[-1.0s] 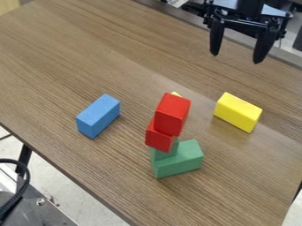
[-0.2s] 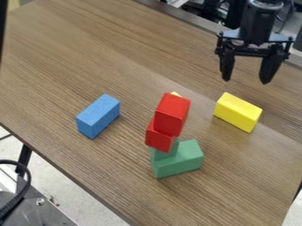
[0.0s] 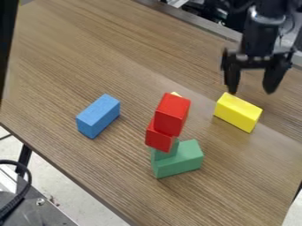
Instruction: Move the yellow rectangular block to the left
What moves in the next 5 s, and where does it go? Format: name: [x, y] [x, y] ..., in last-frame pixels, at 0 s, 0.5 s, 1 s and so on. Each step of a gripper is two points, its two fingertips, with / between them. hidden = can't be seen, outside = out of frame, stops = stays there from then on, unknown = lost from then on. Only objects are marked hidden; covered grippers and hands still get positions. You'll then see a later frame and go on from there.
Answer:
yellow rectangular block: [238, 112] [237, 113] [234, 117] [238, 114] [239, 99] [219, 69] [155, 25] [132, 41] [134, 70] [144, 80] [141, 83]
black robot gripper: [233, 94]/[269, 93] [228, 112]/[260, 105] [223, 120]/[253, 113] [227, 114]/[251, 109] [224, 97]/[254, 97] [204, 66]/[235, 67] [139, 25]/[170, 22] [116, 41]/[146, 37] [118, 70]/[147, 66] [130, 81]/[157, 75] [126, 83]/[154, 80]

